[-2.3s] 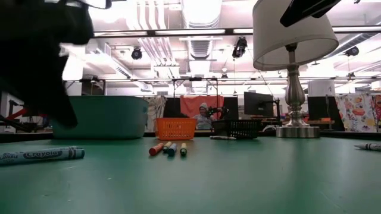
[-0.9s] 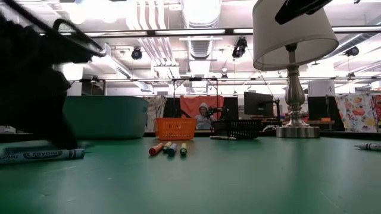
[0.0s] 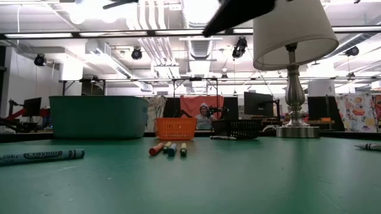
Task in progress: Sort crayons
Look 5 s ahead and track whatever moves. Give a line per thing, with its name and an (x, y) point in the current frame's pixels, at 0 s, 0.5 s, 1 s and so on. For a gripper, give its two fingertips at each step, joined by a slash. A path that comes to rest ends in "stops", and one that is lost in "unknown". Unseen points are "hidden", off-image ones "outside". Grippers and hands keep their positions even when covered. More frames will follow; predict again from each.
dark crayon: (120, 4) (148, 24) (144, 59) (168, 89) hidden hidden hidden hidden hidden hidden hidden
robot's left gripper: outside (154, 21)/(154, 21) (149, 58)/(149, 58) (175, 86)/(175, 86) (172, 93)/(174, 91) (177, 66)/(179, 63) (163, 42)/(164, 39) (158, 37)/(159, 34) stops
robot's right gripper: (210, 33)/(206, 35) (186, 65)/(186, 66) (194, 84)/(195, 84) (205, 93)/(206, 94) (206, 81)/(207, 84) (214, 87)/(217, 87) (217, 108)/(218, 105) (234, 107)/(234, 106) (233, 126)/(233, 126) (231, 128)/(231, 128) (229, 128)/(229, 128)

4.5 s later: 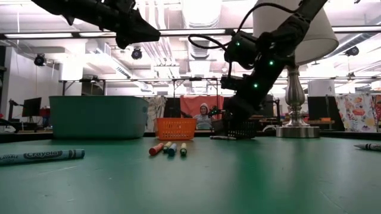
light gray crayon: (223, 138) (224, 138) (225, 138) (225, 138) (225, 138) (225, 138) (224, 138) (223, 138) (229, 130) (236, 119) (228, 140)
robot's left gripper: (158, 38)/(159, 35) (158, 38)/(159, 35) (157, 44)/(158, 41) (157, 43)/(158, 40) (157, 43)/(158, 40) (157, 43)/(158, 40) (157, 43)/(158, 40) (157, 43)/(158, 40) (157, 43)/(159, 40) (160, 33)/(161, 28) (162, 22)/(161, 17)
robot's right gripper: (231, 128)/(231, 128) (229, 128)/(229, 128) (226, 129)/(227, 129) (231, 126)/(231, 126) (232, 129)/(232, 129) (231, 128)/(234, 127) (230, 140)/(234, 139) (229, 141)/(230, 140) (231, 130)/(231, 130) (230, 101)/(230, 101) (234, 101)/(234, 101)

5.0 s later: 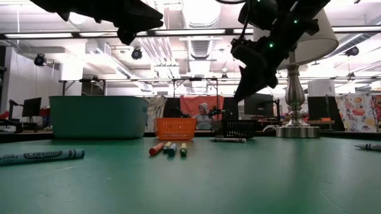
light gray crayon: (228, 140) (228, 140) (228, 139) (225, 127) (206, 88) (187, 48) (172, 17) (171, 18) (170, 18) (154, 60) (138, 101)
robot's left gripper: (162, 22)/(161, 17) (162, 17)/(161, 11) (162, 17)/(161, 11) (161, 13)/(160, 8) (155, 18)/(153, 12) (158, 31)/(156, 21) (172, 27)/(172, 16) (179, 20)/(179, 16) (178, 19)/(178, 18) (179, 20)/(179, 19) (168, 65)/(168, 65)
robot's right gripper: (234, 101)/(234, 101) (229, 130)/(230, 129) (231, 153)/(233, 150) (218, 123)/(218, 123) (176, 49)/(176, 49) (174, 21)/(174, 21) (174, 20)/(174, 20) (174, 21)/(174, 21) (174, 21)/(174, 22) (178, 24)/(179, 26) (187, 43)/(189, 46)

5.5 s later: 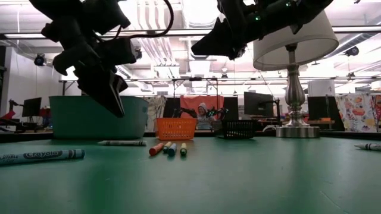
light gray crayon: (122, 143) (123, 143) (123, 143) (111, 119) (30, 36) hidden hidden hidden hidden hidden hidden
robot's left gripper: (122, 115)/(121, 114) (127, 130)/(123, 130) (125, 152)/(123, 153) (117, 121)/(117, 121) (40, 42)/(40, 42) outside outside outside (46, 34)/(41, 32) (109, 33)/(107, 33) (104, 44)/(103, 43)
robot's right gripper: (192, 50)/(193, 52) (192, 50)/(193, 52) (192, 50)/(193, 52) (192, 50)/(193, 52) (192, 49)/(192, 51) (191, 48)/(192, 50) (192, 50)/(193, 52) (197, 51)/(198, 55) (215, 59)/(216, 65) (305, 110)/(306, 111) outside

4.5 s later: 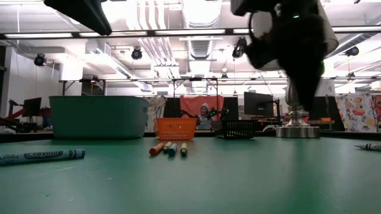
blue Crayola crayon: (38, 156) (38, 156) (38, 156) (37, 156) (32, 155) (34, 156) (58, 127) (120, 51) hidden (160, 41) (158, 51)
robot's left gripper: (109, 33)/(107, 33) (104, 44)/(103, 43) (84, 91)/(78, 88) (70, 125)/(65, 128) (66, 155)/(61, 163) (68, 160)/(65, 164) (90, 128)/(90, 128) outside outside (167, 34)/(167, 34) (160, 45)/(160, 45)
robot's right gripper: (305, 110)/(306, 111) outside (366, 100)/(364, 99) (367, 100)/(364, 99) (376, 99)/(371, 99) (368, 99)/(363, 99) (353, 98)/(348, 98) (279, 80)/(277, 79) (257, 103)/(256, 101) (210, 90)/(211, 89) (213, 101)/(215, 100)

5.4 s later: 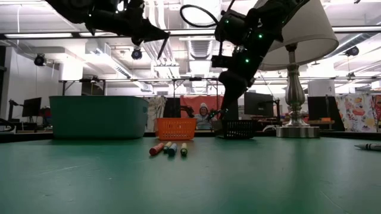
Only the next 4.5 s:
blue Crayola crayon: (164, 46) (179, 79) (168, 102) hidden hidden hidden hidden hidden hidden hidden
robot's left gripper: (166, 35)/(166, 35) (184, 67)/(184, 67) (177, 93)/(177, 93) (173, 94)/(175, 92) (176, 54)/(177, 50) (165, 5)/outside (155, 1)/outside outside outside outside
robot's right gripper: (222, 108)/(223, 107) (235, 116)/(236, 115) (249, 115)/(250, 114) (245, 92)/(247, 94) (294, 99)/(298, 102) outside outside outside (374, 147)/(379, 145) (369, 152)/(373, 150)

